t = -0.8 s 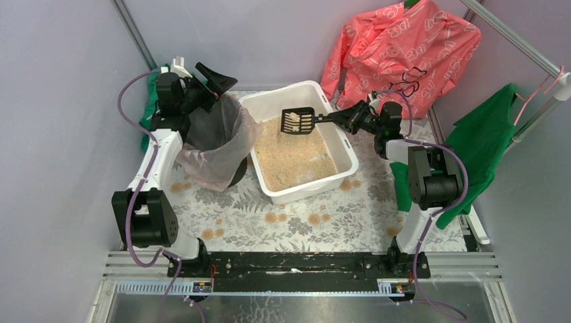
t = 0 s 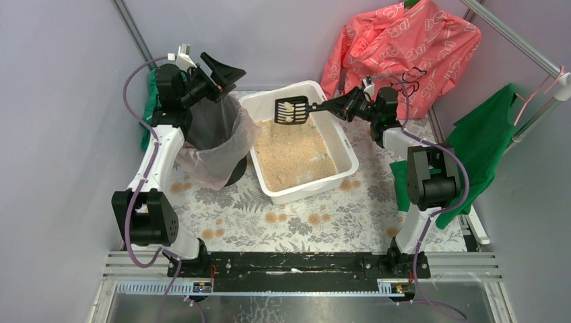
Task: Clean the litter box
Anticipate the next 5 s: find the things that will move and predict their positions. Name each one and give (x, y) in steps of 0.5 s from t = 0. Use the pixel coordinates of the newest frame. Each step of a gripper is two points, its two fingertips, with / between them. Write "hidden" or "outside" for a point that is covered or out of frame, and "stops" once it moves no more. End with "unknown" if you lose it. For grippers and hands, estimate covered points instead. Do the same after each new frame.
black slotted litter scoop: (298, 110) (278, 84) (233, 93) (215, 123) (226, 118) (231, 100) (280, 85) (297, 119) (298, 132) (313, 130) (312, 156)
pale litter clumps: (287, 108) (267, 84) (223, 96) (211, 137) (227, 137) hidden hidden hidden hidden hidden hidden
robot's left gripper: (236, 83)/(245, 69) (209, 83)/(220, 68) (177, 96)/(192, 78) (186, 104)/(199, 85) (188, 104)/(200, 85) (189, 104)/(201, 86) (191, 102)/(202, 84) (196, 101)/(207, 83) (198, 99)/(209, 81) stops
robot's right gripper: (323, 103)/(323, 105) (306, 71)/(306, 72) (255, 82)/(256, 83) (232, 105)/(233, 104) (235, 104)/(238, 102) (236, 93)/(238, 92) (316, 62)/(318, 62) (313, 112)/(315, 113) (309, 121)/(311, 122) (325, 124)/(328, 124) (308, 140)/(324, 136)

